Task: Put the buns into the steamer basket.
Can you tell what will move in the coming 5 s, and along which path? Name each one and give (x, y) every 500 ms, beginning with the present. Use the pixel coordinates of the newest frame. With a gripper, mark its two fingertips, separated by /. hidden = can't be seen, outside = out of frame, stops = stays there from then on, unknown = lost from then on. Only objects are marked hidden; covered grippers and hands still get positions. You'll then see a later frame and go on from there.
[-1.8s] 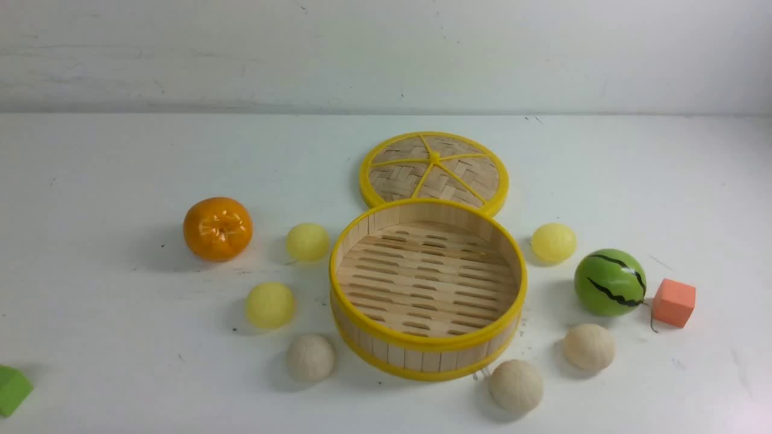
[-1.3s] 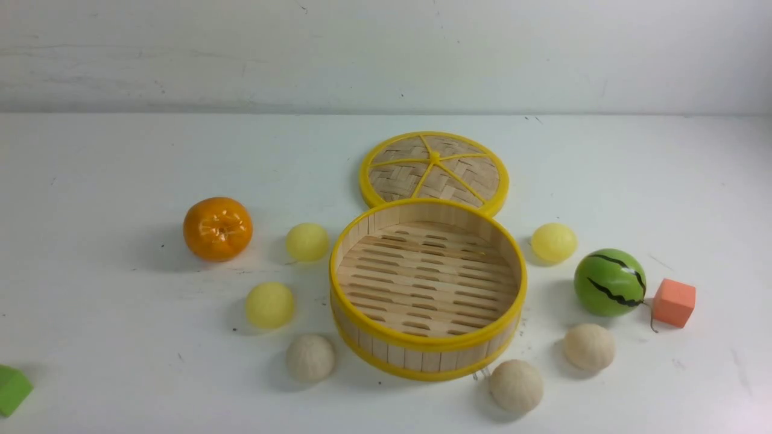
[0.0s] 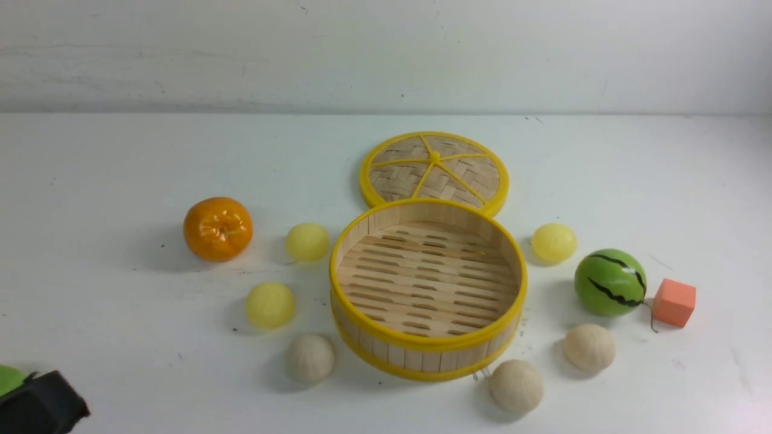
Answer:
white bun: (311, 358) (311, 358) (311, 358) (311, 358) (308, 357) (305, 356) (333, 344) (369, 330) (405, 315) (413, 312) (413, 312)
robot's left gripper: (50, 394)/(53, 392) (179, 395)/(179, 395) (305, 361)/(305, 361) (288, 327)/(313, 336) (301, 333)/(327, 342) (310, 341)/(310, 341) (360, 247)/(360, 247) (419, 297)/(419, 297) (391, 263)/(418, 277) (263, 289)/(263, 289) (259, 279)/(281, 286)

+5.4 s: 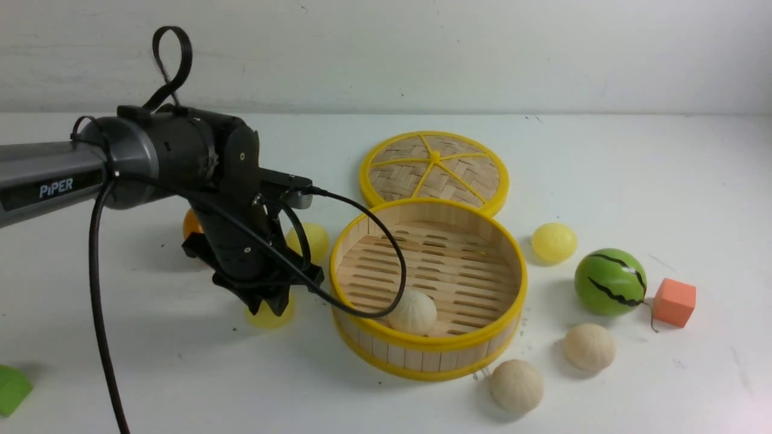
yellow bun: (270, 305) (270, 305) (268, 306) (286, 295) (370, 250) (371, 267) stops
yellow bun: (308, 242) (308, 242) (308, 242) (308, 242) (308, 242) (308, 242) (308, 242) (308, 242) (307, 235) (302, 211) (355, 222)
robot's left gripper: (262, 300)/(283, 307) (262, 287)/(283, 294) (265, 295)/(285, 302) (266, 286)/(266, 286) (370, 243)/(370, 243) (365, 246)/(384, 256) (289, 207)/(305, 211) (304, 223)/(322, 229) (308, 229)/(324, 234) (306, 202)/(306, 202) (415, 210)/(415, 210)

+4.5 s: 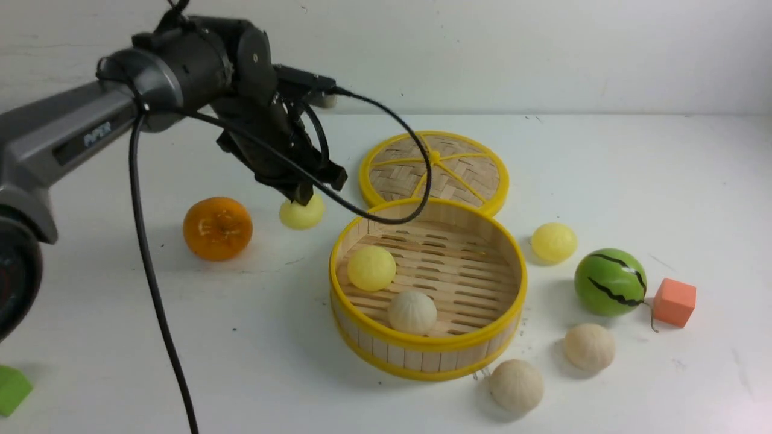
yellow bun: (302, 210) (359, 223) (400, 235) stops
white bun: (516, 386) (516, 386) (516, 386) (516, 386) (516, 386) (516, 386) (516, 386) (516, 386) (516, 386) (516, 387) (519, 368)
robot's left gripper: (310, 193)/(310, 193) (416, 211)/(416, 211) (395, 215)/(414, 226) (326, 91)/(326, 91) (188, 300)/(188, 300) (95, 420)/(95, 420) outside outside stops
robot's right gripper: outside outside outside outside outside outside outside (642, 387)/(653, 385) (513, 382)/(537, 372) (502, 375)/(524, 367) (513, 379)/(516, 378)

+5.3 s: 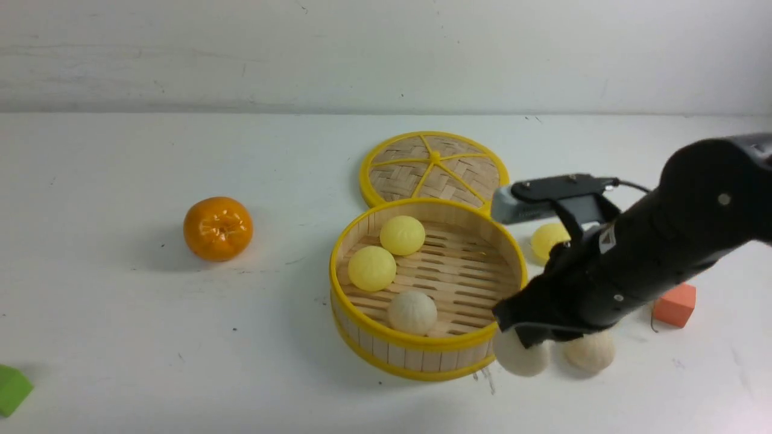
white bun: (521, 350) (471, 286) (468, 292) (466, 298) stops
white bun: (589, 347) (589, 347) (589, 347) (589, 347) (589, 347) (587, 347) (587, 349) (524, 300) (457, 247) (430, 264) (428, 269)
robot's right gripper: (520, 331)/(523, 331) (464, 279)/(466, 279) (450, 285)/(480, 278) (586, 326)/(620, 318) (584, 325)/(611, 323) (582, 313)/(610, 312) (575, 336)/(600, 336) (586, 319)/(588, 319) (461, 226)/(463, 226) (430, 260)/(434, 260) (465, 198)/(508, 193)

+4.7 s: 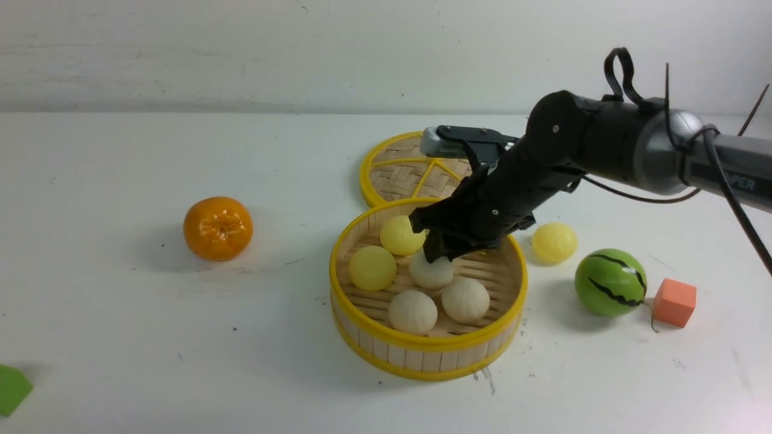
yellow bun: (554, 242) (554, 242) (554, 242) (555, 244) (558, 240) (550, 221) (484, 228) (471, 241) stops
robot's right gripper: (427, 251)/(447, 249) (543, 197)/(584, 197) (547, 219)/(569, 218) (544, 225)/(565, 223) (554, 229)/(556, 228) (563, 191)/(564, 191) (473, 208)/(474, 208) (471, 220)/(473, 219) (457, 219)/(488, 215) (621, 127)/(630, 126) outside

